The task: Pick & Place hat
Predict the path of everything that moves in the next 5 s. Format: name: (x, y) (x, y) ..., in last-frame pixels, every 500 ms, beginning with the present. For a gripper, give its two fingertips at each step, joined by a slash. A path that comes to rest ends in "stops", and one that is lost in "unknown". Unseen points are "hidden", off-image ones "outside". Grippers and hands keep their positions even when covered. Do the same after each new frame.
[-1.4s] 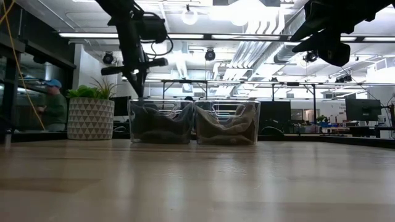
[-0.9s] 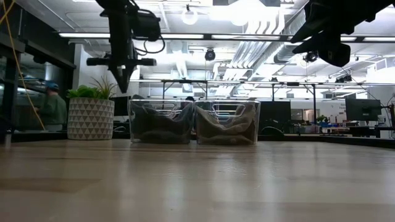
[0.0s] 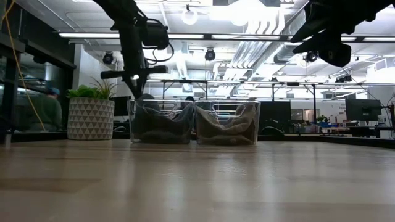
robot's left gripper: (140, 102)/(140, 102) (142, 114)/(142, 114) (132, 104)/(132, 104) (154, 96)/(154, 96) (164, 113)/(164, 113) (159, 131)/(159, 131) (173, 109)/(173, 109) (184, 81)/(184, 81) (223, 53)/(223, 53) (237, 29)/(237, 29) (255, 20)/(255, 20)
robot's right gripper: (291, 42)/(293, 51) (292, 41)/(294, 51) (293, 41)/(294, 50) (293, 42)/(294, 51) (293, 43)/(295, 52) (294, 43)/(296, 52) (296, 42)/(297, 52) (296, 41)/(297, 50) (301, 38)/(301, 48) (318, 20)/(314, 30) (333, 6)/(328, 16)

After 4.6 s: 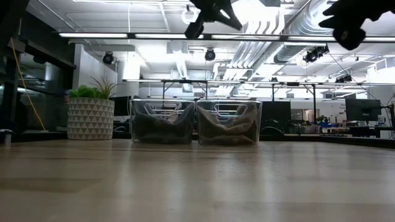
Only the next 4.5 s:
robot's left gripper: (239, 29)/(239, 29) (255, 15)/(255, 15) (217, 11)/(217, 11) (167, 25)/(167, 25) (127, 31)/(127, 31) (116, 38)/(116, 38) (102, 53)/(102, 53) (101, 60)/(101, 60) (105, 62)/(105, 62) (105, 62)/(105, 62)
robot's right gripper: (322, 15)/(318, 25) (328, 12)/(324, 22) (312, 22)/(308, 31) (308, 31)/(306, 40) (308, 36)/(305, 44) (307, 42)/(305, 50) stops

